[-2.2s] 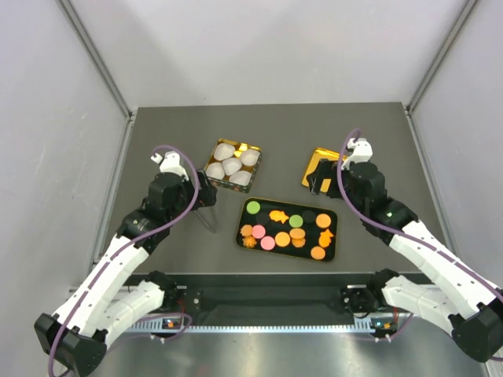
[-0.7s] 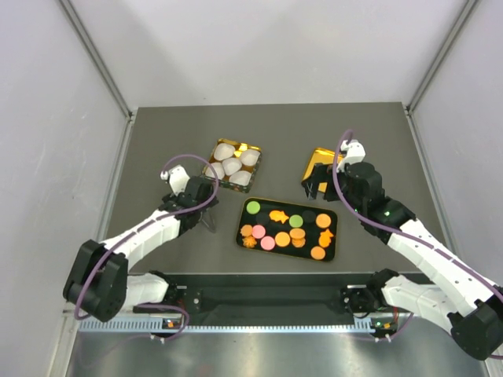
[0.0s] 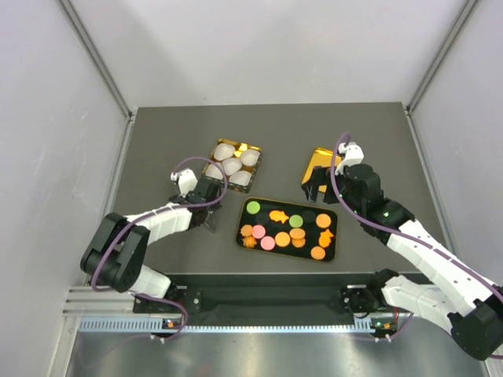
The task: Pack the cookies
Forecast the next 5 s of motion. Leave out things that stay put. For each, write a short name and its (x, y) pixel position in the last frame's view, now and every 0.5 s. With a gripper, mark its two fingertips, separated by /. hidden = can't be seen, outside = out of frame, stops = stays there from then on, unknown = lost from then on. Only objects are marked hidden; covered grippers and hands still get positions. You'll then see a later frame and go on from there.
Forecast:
metal tongs: (204, 209) (203, 208) (200, 206) (194, 198) (185, 186) (204, 187) (230, 207) (239, 224) (241, 229) stops
robot's left gripper: (188, 214)/(210, 203) (186, 211)/(205, 200) (187, 210)/(203, 201) (182, 205)/(198, 196) (176, 193)/(190, 186) (195, 187)/(206, 184) (228, 213)/(239, 215) (230, 229)/(242, 233) (232, 233)/(245, 237) stops

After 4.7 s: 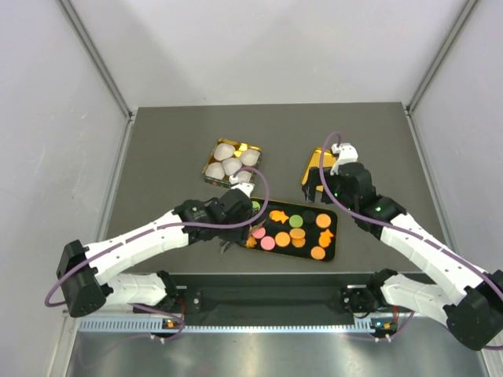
metal tongs: (244, 231) (244, 232) (245, 232) (245, 231) (245, 229) (245, 227) (240, 214) (227, 183) (219, 164) stops
black round cookie: (263, 219) (263, 219) (263, 219) (263, 219) (263, 215) (263, 212) (255, 198) (235, 166) (224, 149) stops
robot's left gripper: (235, 233)/(248, 237) (235, 233)/(248, 238) (236, 234)/(249, 238) (236, 234)/(248, 239) (236, 235)/(248, 240) (236, 232)/(246, 236) (236, 223)/(246, 227) (220, 179)/(230, 179) (211, 169)/(221, 168) (214, 168)/(223, 167) (214, 165)/(224, 164)

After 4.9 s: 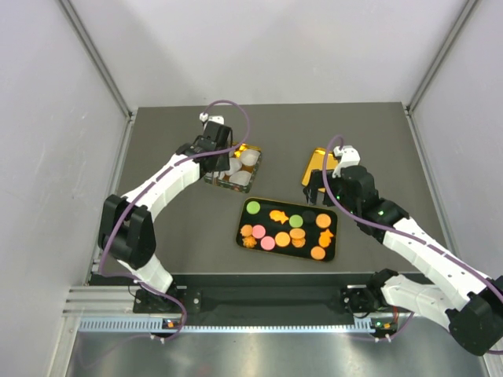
metal tongs: (220, 164) (220, 164) (221, 163) (240, 190) (239, 214) (235, 223) (235, 223) (237, 224) (238, 225) (239, 226) (241, 221)
robot's left gripper: (214, 165)/(224, 164) (213, 165)/(225, 164) (216, 166)/(227, 166) (236, 184)/(247, 186) (231, 222)/(242, 226) (227, 227)/(239, 230) (226, 225)/(239, 229) (228, 225)/(241, 229) (229, 226)/(242, 230) (231, 228)/(241, 231) (234, 222)/(243, 225)

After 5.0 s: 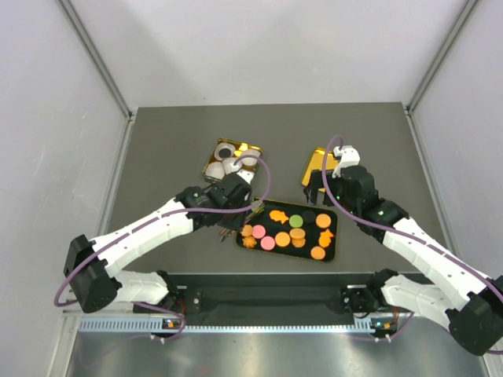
metal tongs: (241, 221) (245, 211) (240, 175) (240, 169) (242, 167) (242, 167) (241, 167) (240, 164) (256, 222) (256, 236) (258, 245)
green round cookie: (257, 207) (265, 195) (251, 157) hidden hidden hidden hidden (250, 159) stops
robot's left gripper: (234, 222)/(243, 225) (237, 213)/(246, 216) (234, 179)/(243, 181) (234, 172)/(243, 172) (237, 170)/(246, 170) (235, 170)/(247, 170) (234, 169)/(247, 170) (235, 169)/(248, 170) (247, 225)/(259, 230) (244, 238)/(255, 244) (247, 246)/(259, 254)

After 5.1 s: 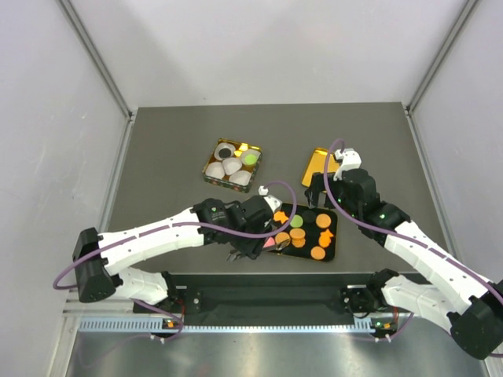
metal tongs: (258, 246) (259, 247) (260, 245) (258, 223) (230, 180) (225, 172) (225, 173) (224, 173) (228, 173) (255, 186) (272, 232)
orange round cookie: (282, 239) (282, 239) (281, 236) (278, 211) (240, 164) (233, 157) (233, 159) (232, 160) hidden hidden (232, 167)
robot's left gripper: (247, 246)/(259, 254) (249, 246)/(261, 255) (252, 245)/(261, 252) (249, 223)/(259, 229) (219, 179)/(229, 180) (218, 174)/(228, 175) (218, 175)/(228, 176) (215, 177)/(227, 178) (217, 177)/(230, 178) (258, 196)/(270, 201) (263, 234)/(276, 242)
robot's right gripper: (307, 191)/(334, 187) (307, 191)/(334, 187) (307, 191)/(334, 187) (307, 191)/(334, 187) (307, 191)/(334, 187) (307, 191)/(334, 187) (307, 191)/(334, 187) (307, 191)/(334, 187) (307, 191)/(334, 187) (308, 190)/(336, 187) (317, 188)/(346, 186)

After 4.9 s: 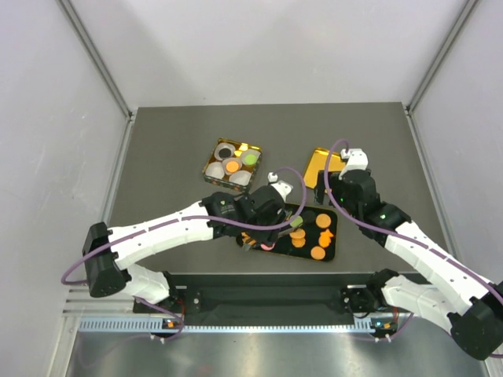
metal tongs: (272, 231) (276, 239) (276, 243) (277, 243) (278, 243) (278, 242) (278, 242) (276, 239) (268, 225) (242, 194) (233, 183)
orange round cookie: (297, 234) (297, 234) (297, 234) (297, 234) (297, 234) (297, 234) (297, 234) (295, 232) (288, 215) (254, 181) (241, 169)
robot's left gripper: (263, 232)/(276, 239) (264, 238)/(278, 246) (266, 240)/(280, 249) (267, 242)/(281, 250) (268, 242)/(280, 250) (268, 241)/(281, 248) (269, 240)/(281, 246) (270, 240)/(280, 246) (262, 229)/(272, 233) (234, 196)/(244, 198) (222, 185)/(232, 186)

